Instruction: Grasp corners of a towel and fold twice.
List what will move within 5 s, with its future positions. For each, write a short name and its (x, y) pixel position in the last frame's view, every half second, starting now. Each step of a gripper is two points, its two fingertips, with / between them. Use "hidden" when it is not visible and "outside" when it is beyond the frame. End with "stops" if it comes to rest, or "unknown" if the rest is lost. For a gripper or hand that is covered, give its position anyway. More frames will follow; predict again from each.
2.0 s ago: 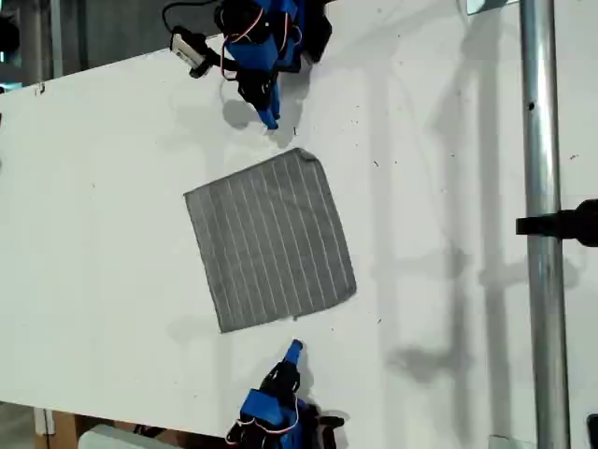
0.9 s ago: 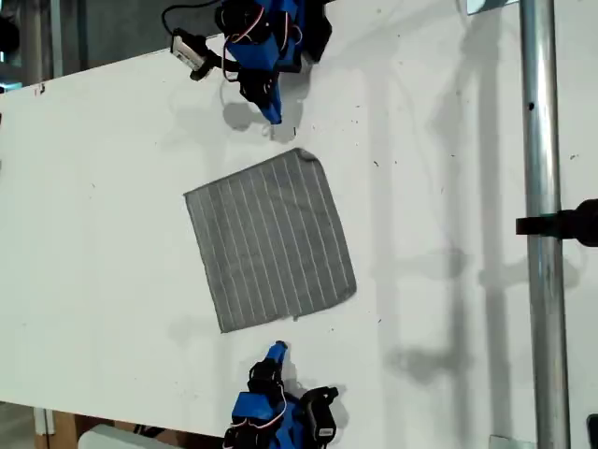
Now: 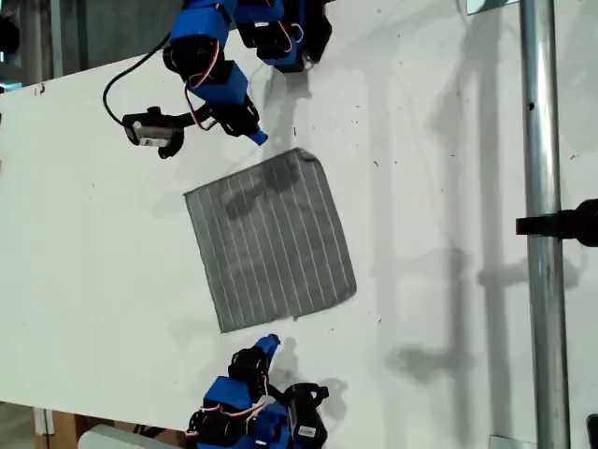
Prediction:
robot's left gripper: (273, 332)/(273, 332) (294, 294)/(294, 294) (298, 296)/(293, 310) (304, 296)/(297, 314) (312, 293)/(304, 313) (314, 294)/(308, 314) (324, 270)/(317, 291) (340, 280)/(334, 300) (341, 271)/(341, 272) (327, 276)/(326, 277) (329, 286)/(329, 287)
robot's right gripper: (259, 141)/(259, 141) (267, 152)/(267, 152) (269, 149)/(255, 131) (278, 146)/(258, 124) (292, 156)/(275, 137) (293, 161)/(292, 160) (294, 162)/(292, 160) (294, 162)/(292, 160) (293, 162)/(292, 160) (289, 157)/(288, 155) (293, 169)/(292, 168)

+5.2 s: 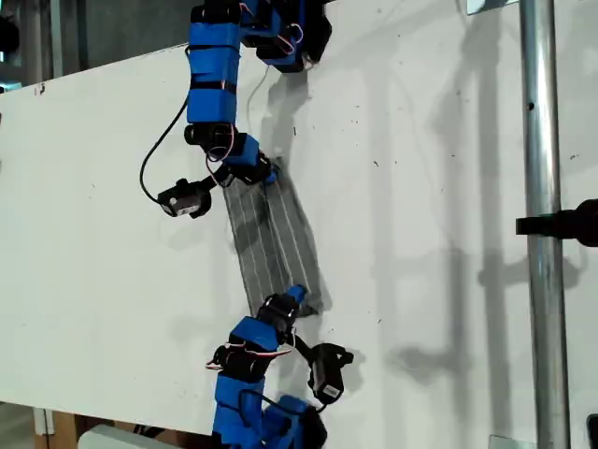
gray striped towel: (271, 239) (249, 246) (236, 249) (240, 246) (243, 244) (244, 242) (245, 240) (245, 240) (245, 240) (245, 240) (247, 248)
robot's left gripper: (301, 284)/(301, 285) (230, 297)/(230, 298) (232, 304)/(231, 305) (253, 305)/(253, 306) (261, 318)/(257, 335) (246, 346)/(245, 367) (268, 352)/(269, 360) (287, 338)/(287, 339) stops
robot's right gripper: (269, 176)/(269, 175) (205, 200)/(205, 199) (205, 192)/(205, 192) (236, 188)/(236, 188) (241, 181)/(238, 175) (222, 162)/(214, 140) (259, 126)/(257, 104) (282, 121)/(284, 105) (263, 123)/(265, 102) (236, 155)/(233, 130) (236, 184)/(237, 159)

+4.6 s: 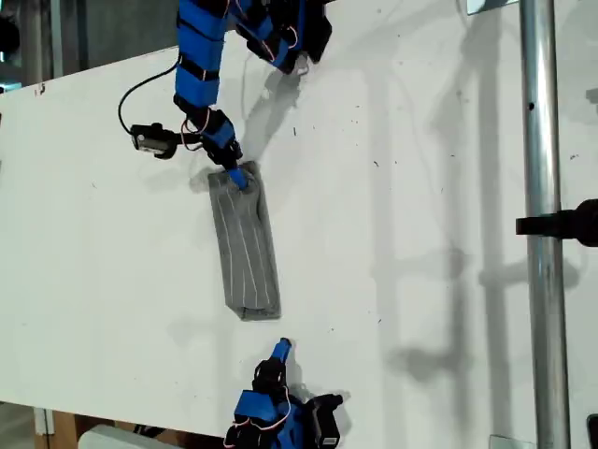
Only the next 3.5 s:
gray striped towel: (245, 240) (247, 250) (259, 207) (272, 189) (275, 196) (272, 200) stops
robot's right gripper: (237, 160)/(235, 136) (238, 192)/(238, 171) (251, 161)/(251, 160) (263, 139)/(263, 138) (263, 202)/(262, 201) (221, 223)/(222, 197) (247, 145)/(247, 145) (267, 120)/(269, 116)

